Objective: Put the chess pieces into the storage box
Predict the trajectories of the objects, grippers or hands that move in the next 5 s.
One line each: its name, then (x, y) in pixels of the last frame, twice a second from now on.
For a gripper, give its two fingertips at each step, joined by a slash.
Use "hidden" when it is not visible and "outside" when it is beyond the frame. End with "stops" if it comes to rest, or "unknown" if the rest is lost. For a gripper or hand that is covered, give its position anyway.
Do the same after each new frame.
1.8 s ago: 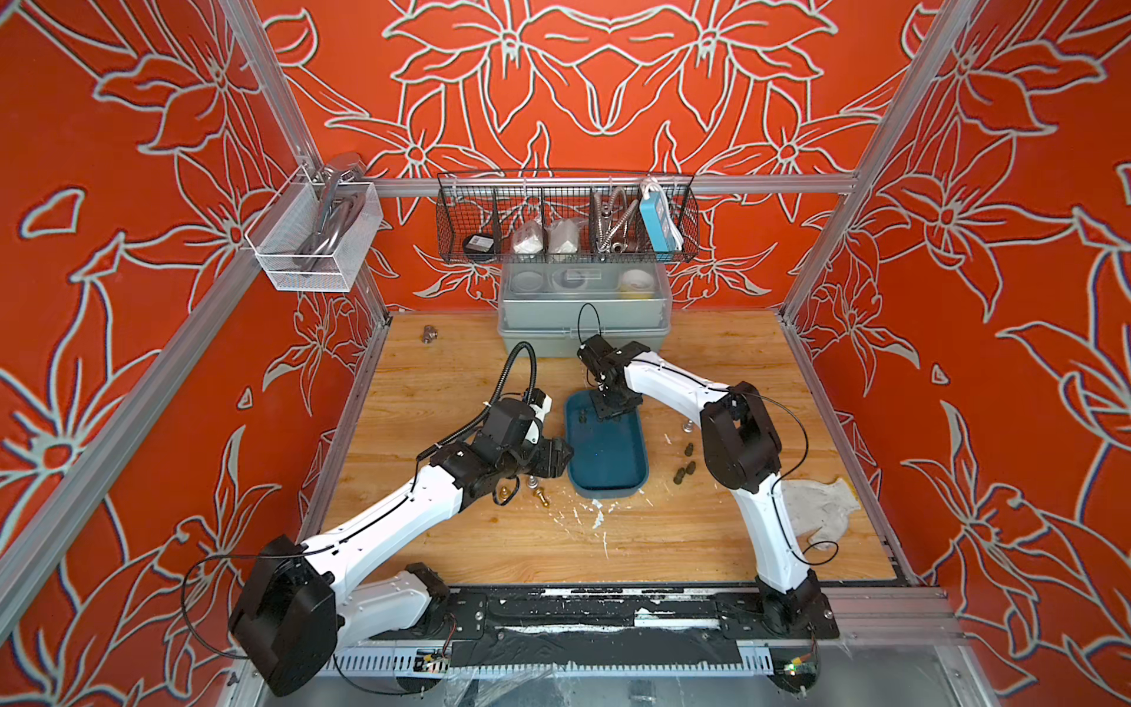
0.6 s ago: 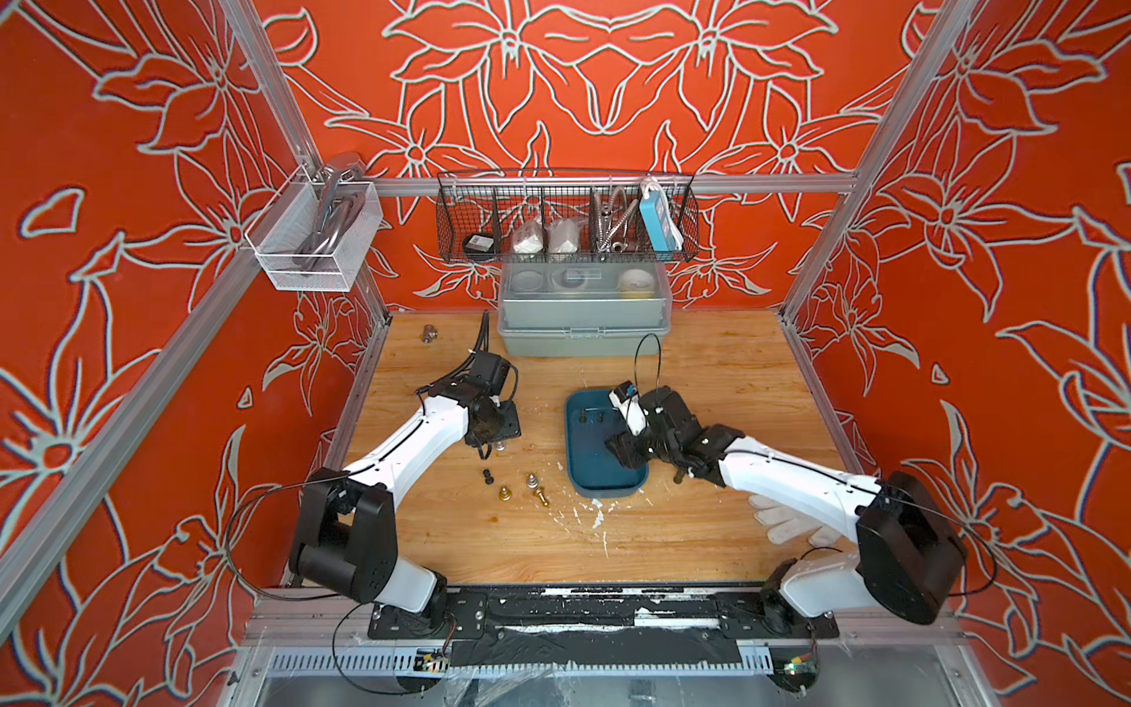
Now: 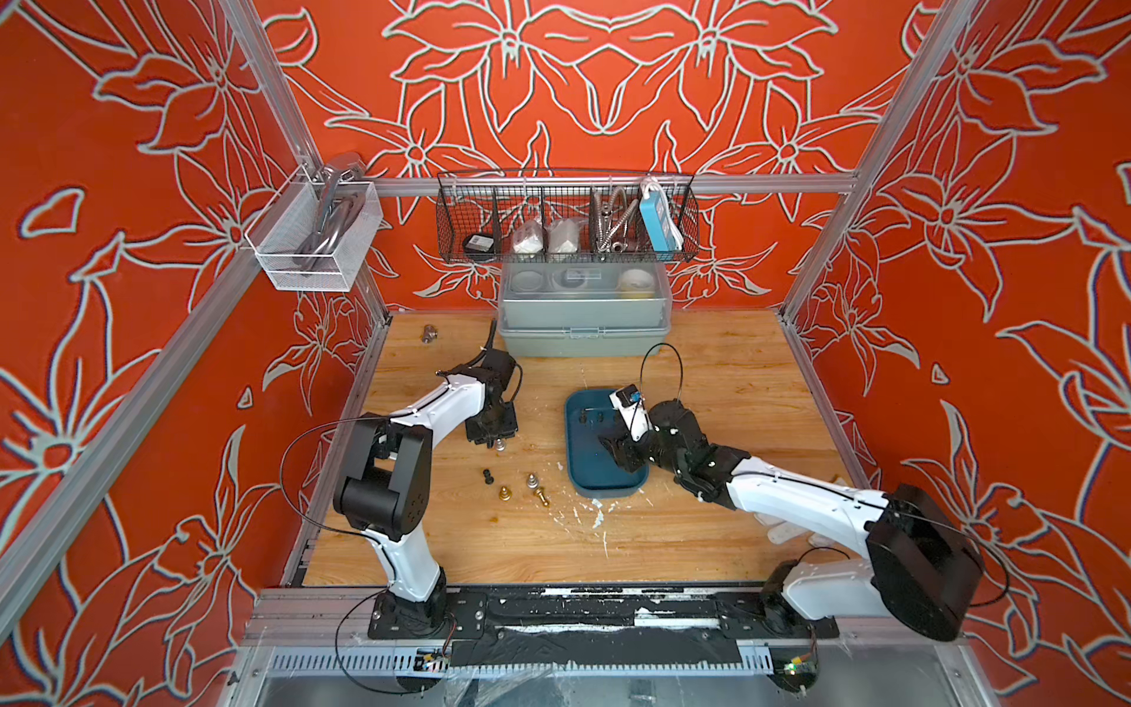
slender silver chess piece: (500, 445) (500, 445) (500, 445) (500, 445) (500, 445) (500, 445) (500, 445) (500, 445) (501, 445) (525, 436) (565, 420)
left gripper: (489, 447)/(504, 444) (491, 447)/(504, 444) (492, 447)/(505, 444) (493, 447)/(505, 444) (493, 447)/(505, 444) (493, 447)/(505, 444) (494, 447)/(505, 444) (495, 447)/(505, 444) (496, 447)/(506, 444) (518, 441)/(530, 435) (554, 430)/(568, 422)
right gripper: (603, 442)/(617, 463) (601, 442)/(615, 463) (599, 442)/(614, 463) (597, 442)/(613, 463) (597, 442)/(613, 463) (596, 442)/(611, 463) (596, 442)/(611, 463) (596, 442)/(611, 463) (596, 442)/(611, 463) (613, 434)/(625, 458) (641, 422)/(649, 450)

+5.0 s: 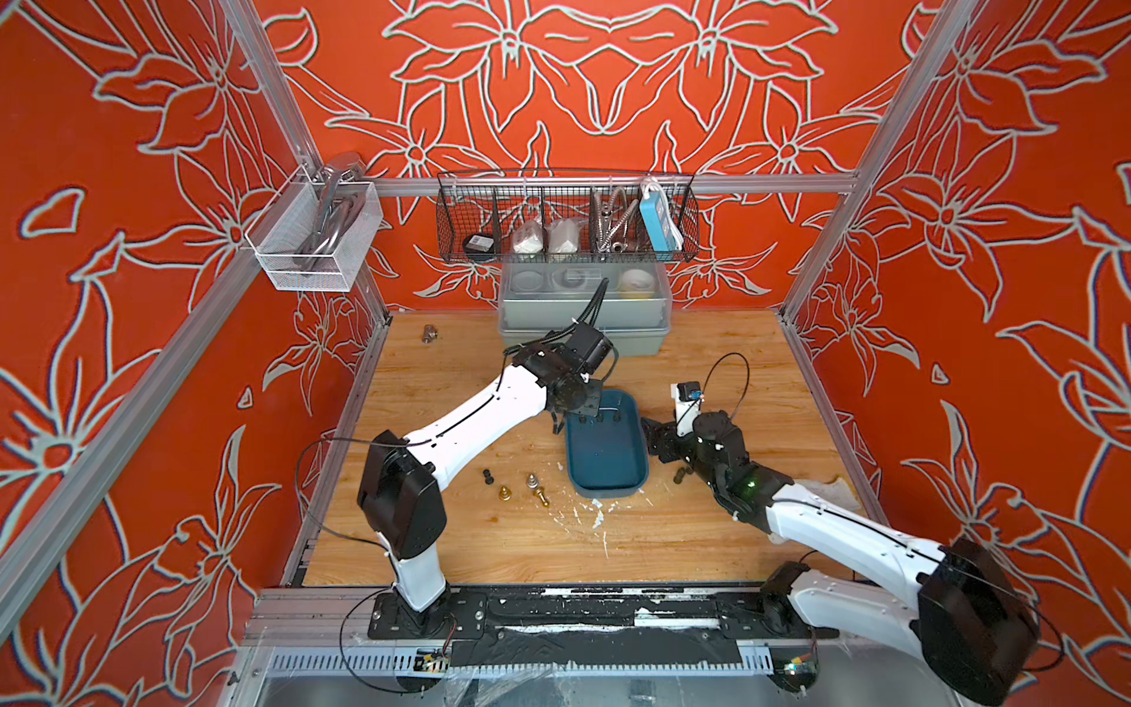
left gripper: (557, 430)/(571, 421) (576, 433)/(587, 431) (578, 433)/(588, 431) (578, 433)/(589, 431) (576, 432)/(591, 431) (556, 431)/(572, 423) (485, 449)/(501, 435) (475, 470)/(495, 460) (468, 487)/(490, 480) (475, 483)/(492, 479) (479, 480)/(493, 477)
right gripper: (643, 421)/(650, 449) (643, 417)/(649, 447) (643, 418)/(649, 448) (643, 419)/(649, 449) (643, 419)/(649, 449) (634, 425)/(642, 453) (595, 453)/(613, 478) (593, 461)/(610, 484) stops

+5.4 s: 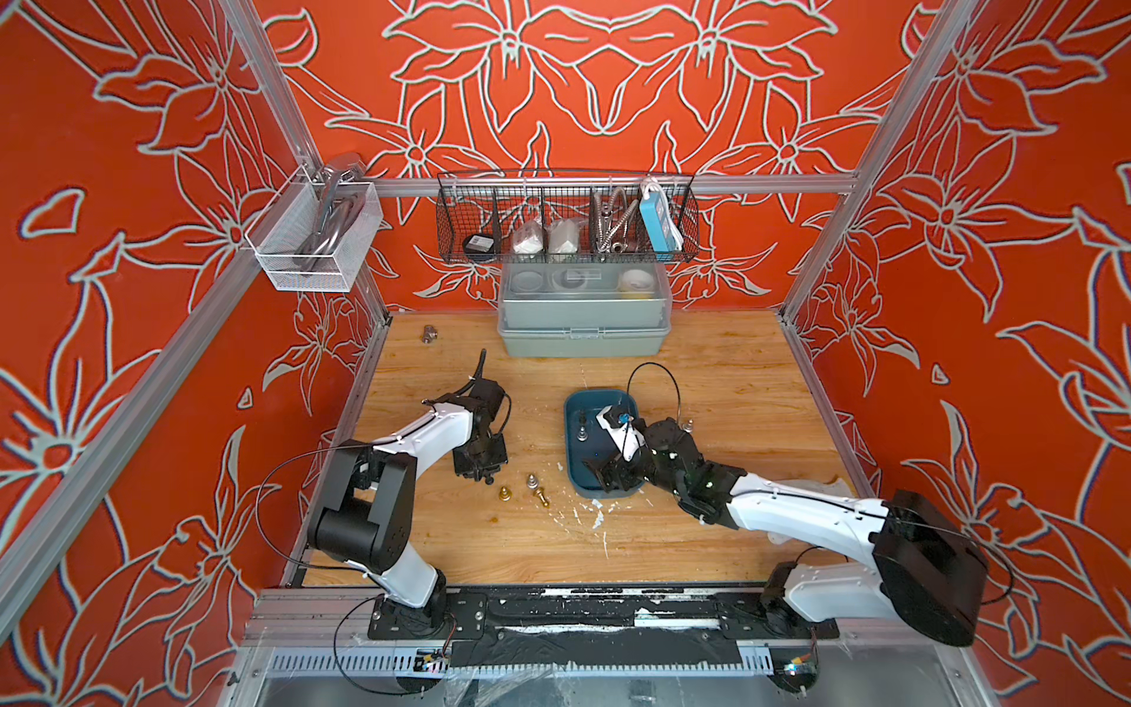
small black chess piece: (488, 475) (488, 475) (488, 475) (500, 447) (548, 417) (596, 418) (599, 423) stops
left gripper: (481, 479)/(493, 475) (482, 479)/(493, 475) (482, 479)/(493, 475) (491, 452)/(505, 449) (537, 423)/(552, 419) (589, 421)/(601, 419) (592, 425)/(604, 423) stops
right gripper: (588, 463)/(606, 488) (588, 463)/(606, 488) (588, 463)/(606, 488) (588, 449)/(604, 474) (622, 419)/(633, 447) (640, 418)/(647, 445) stops

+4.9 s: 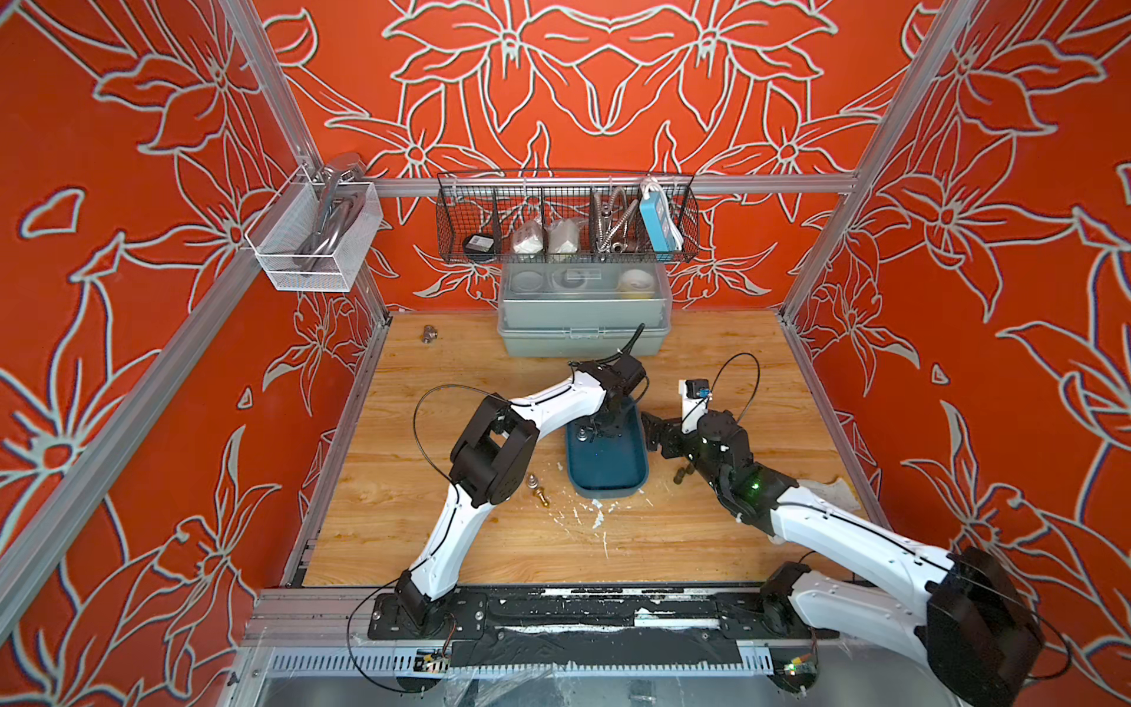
dark chess piece: hidden hidden (687, 449) (687, 449) (687, 449) (687, 449) (687, 449) (687, 447) (686, 440) hidden (619, 430)
left gripper: (592, 431)/(608, 431) (592, 430)/(608, 428) (586, 430)/(606, 425) (585, 457)/(576, 476) (583, 469)/(568, 491) (583, 476)/(567, 497) (583, 481)/(565, 502) (584, 480)/(566, 502) (585, 477)/(567, 500) (567, 463)/(555, 486) (564, 463)/(550, 490)
right gripper: (643, 415)/(649, 445) (643, 415)/(649, 445) (657, 405)/(661, 433) (684, 397)/(686, 422) (685, 415)/(691, 432) (682, 435)/(693, 442) (681, 449)/(694, 449) (682, 447)/(692, 447) (680, 440)/(691, 440) (629, 419)/(640, 421) (613, 430)/(624, 430)

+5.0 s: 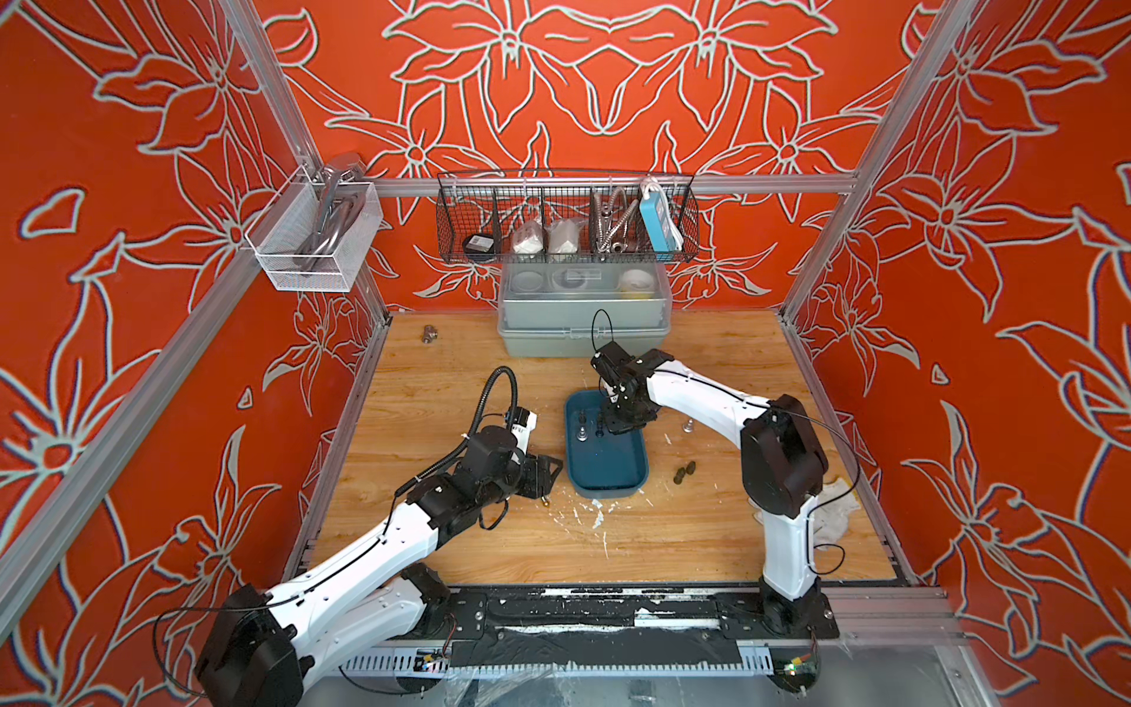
left gripper: (564, 463)/(550, 490) (563, 463)/(549, 490) (562, 463)/(548, 490) (562, 463)/(548, 490) (544, 457)/(533, 481) (516, 466)/(523, 472) (498, 485)/(518, 476) (488, 489)/(506, 482) (512, 476)/(533, 471) stops
right gripper: (613, 430)/(624, 430) (611, 432)/(622, 431) (610, 433)/(623, 431) (608, 433)/(626, 431) (611, 426)/(626, 427) (623, 429)/(636, 445) (630, 445)/(644, 471) stops

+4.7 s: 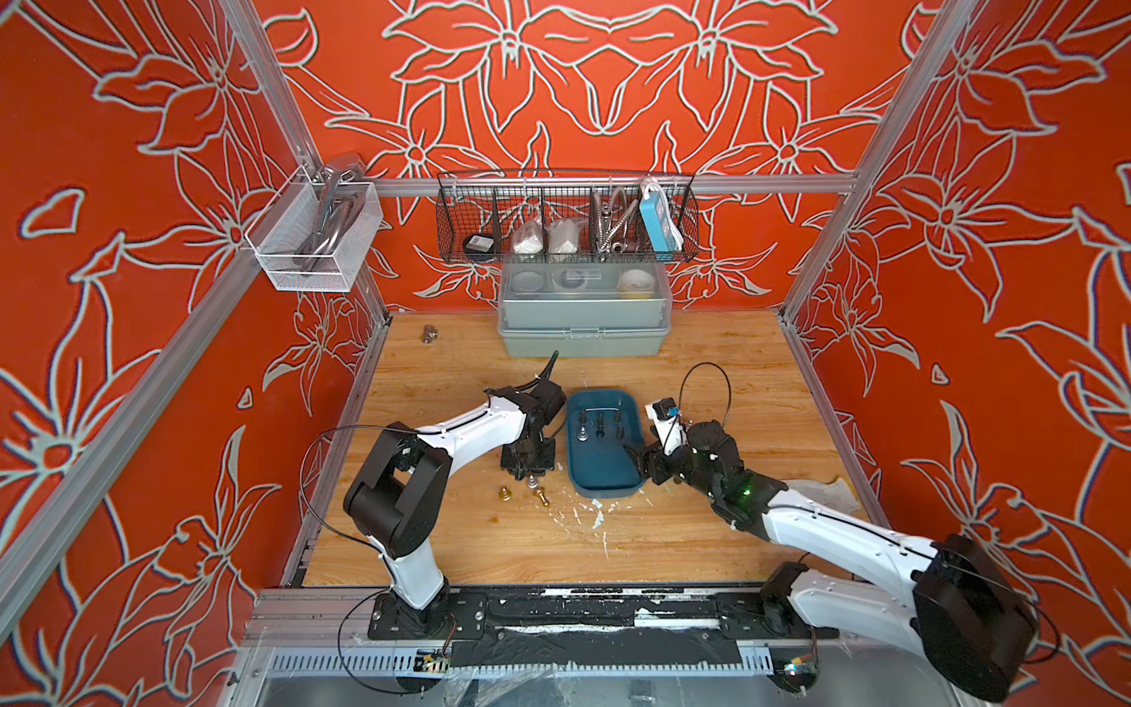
round silver chess piece: (532, 481) (532, 481) (531, 481) (533, 472) (556, 439) (588, 444) stops
left gripper: (518, 479)/(537, 475) (520, 481)/(537, 477) (521, 483)/(537, 479) (524, 475)/(538, 471) (548, 445)/(562, 437) (581, 445)/(596, 442) (583, 449)/(597, 445) (585, 453)/(600, 449) (585, 454)/(602, 448) (584, 453)/(600, 442) (583, 452)/(599, 438)
right gripper: (624, 447)/(642, 477) (623, 446)/(640, 476) (622, 445)/(640, 475) (625, 443)/(641, 473) (636, 434)/(649, 464) (647, 428)/(657, 461) (647, 428)/(657, 461) (647, 428)/(657, 461) (652, 429)/(662, 461) (679, 434)/(683, 460) (695, 437)/(696, 460)

